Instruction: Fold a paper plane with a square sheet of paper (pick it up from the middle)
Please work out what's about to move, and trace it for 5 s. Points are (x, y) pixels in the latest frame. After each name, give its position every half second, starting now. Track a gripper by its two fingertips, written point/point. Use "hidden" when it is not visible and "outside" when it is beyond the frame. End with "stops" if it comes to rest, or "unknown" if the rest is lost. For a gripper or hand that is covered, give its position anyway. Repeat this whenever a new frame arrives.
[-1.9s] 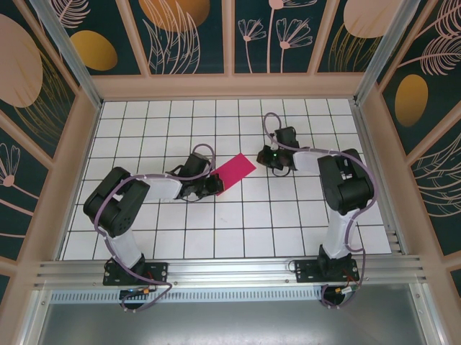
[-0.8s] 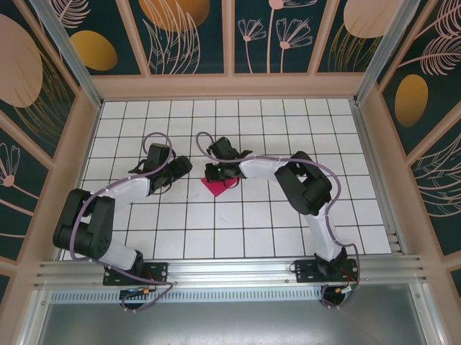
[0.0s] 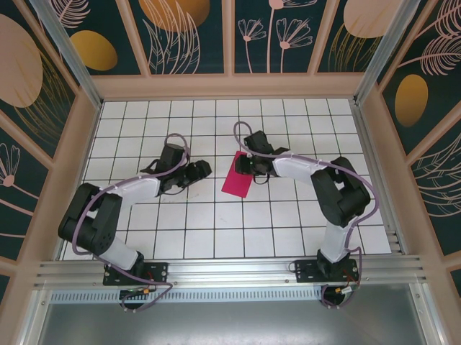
robot's left gripper: (196, 177)/(209, 170) (216, 182)/(228, 176) (222, 183)/(235, 177) (222, 185)/(235, 179) stops
robot's right gripper: (239, 167)/(245, 168) (247, 162)/(253, 164) stops

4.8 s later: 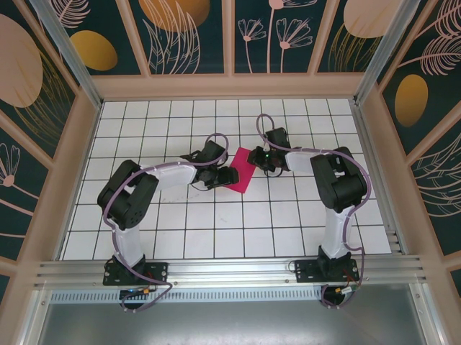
robot's left gripper: (222, 183)/(235, 180) (223, 182)/(237, 179) (223, 180)/(235, 178) (204, 174)/(219, 169) (178, 177)/(198, 166) (178, 176)/(198, 165) (182, 177)/(201, 166) (189, 176)/(207, 165) (214, 173)/(226, 164) (227, 168)/(235, 161) (232, 169)/(239, 163)
robot's right gripper: (250, 161)/(254, 163) (250, 161)/(254, 163) (250, 161)/(254, 163) (242, 161)/(253, 162) (227, 181)/(246, 175) (229, 187)/(249, 178) (232, 184)/(249, 178) (234, 181)/(249, 178) stops

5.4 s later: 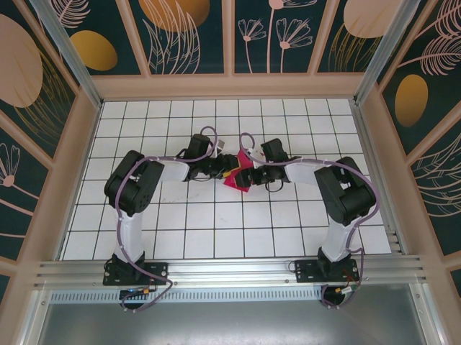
robot's left gripper: (234, 171)/(240, 166) (235, 172)/(239, 169) (235, 173)/(239, 169) (235, 184)/(240, 181) (241, 175)/(246, 171) (244, 174)/(248, 169) stops
robot's right gripper: (236, 182)/(248, 179) (239, 178)/(252, 175) (247, 163)/(252, 163) (248, 166)/(253, 166) (248, 165)/(252, 166) (248, 165)/(253, 166) (254, 161)/(260, 164) (249, 172)/(252, 174) (253, 174)/(254, 174) stops

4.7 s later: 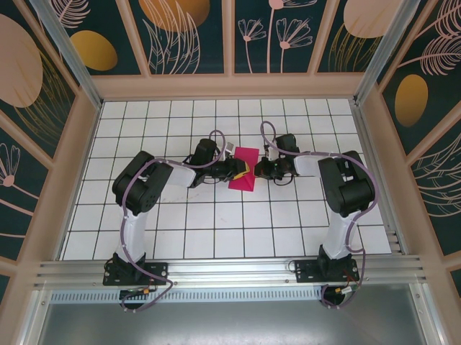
red folded paper: (244, 169) (244, 168) (243, 168) (243, 167) (243, 167) (242, 166) (241, 166) (239, 168) (236, 171) (233, 175) (232, 175)
robot's left gripper: (246, 172)/(249, 169) (247, 172)/(249, 170) (247, 172)/(249, 170) (243, 175)/(246, 173) (236, 178)/(238, 177) (234, 178)/(237, 177) (234, 179)/(236, 178) (234, 179)/(235, 179) (230, 183)/(231, 183) (225, 188)/(226, 188) (225, 188)/(226, 188)
robot's right gripper: (254, 173)/(255, 173) (254, 172)/(254, 172) (254, 171)/(254, 171) (253, 170)/(254, 170) (252, 171)/(252, 171) (253, 170)/(253, 170) (252, 168)/(253, 168) (251, 168)/(252, 168) (247, 174)/(248, 174) (241, 178)/(241, 178) (242, 177)/(242, 177)

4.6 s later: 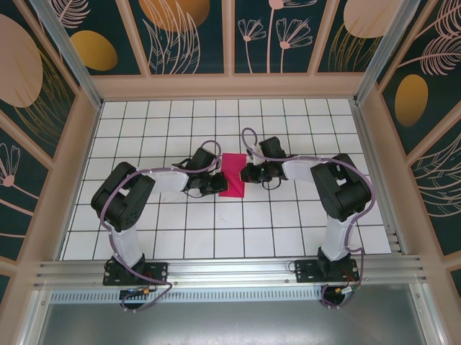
robot's left gripper: (225, 188)/(226, 188) (225, 189)/(226, 188) (225, 188)/(226, 188) (231, 175)/(233, 174) (234, 174)/(236, 174) (234, 177)/(235, 176) (233, 178)/(234, 178) stops

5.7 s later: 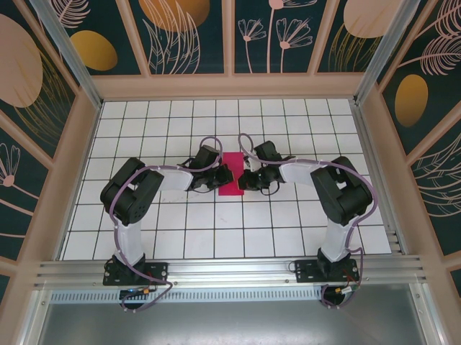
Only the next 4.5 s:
robot's left gripper: (231, 179)/(231, 179) (230, 179)/(231, 179) (230, 179)/(231, 179) (230, 179)/(231, 179) (231, 179)/(231, 179) (232, 184)/(234, 184) (233, 184)/(234, 183) (232, 182)/(233, 182) (223, 177)/(224, 177) (210, 167)/(211, 167)

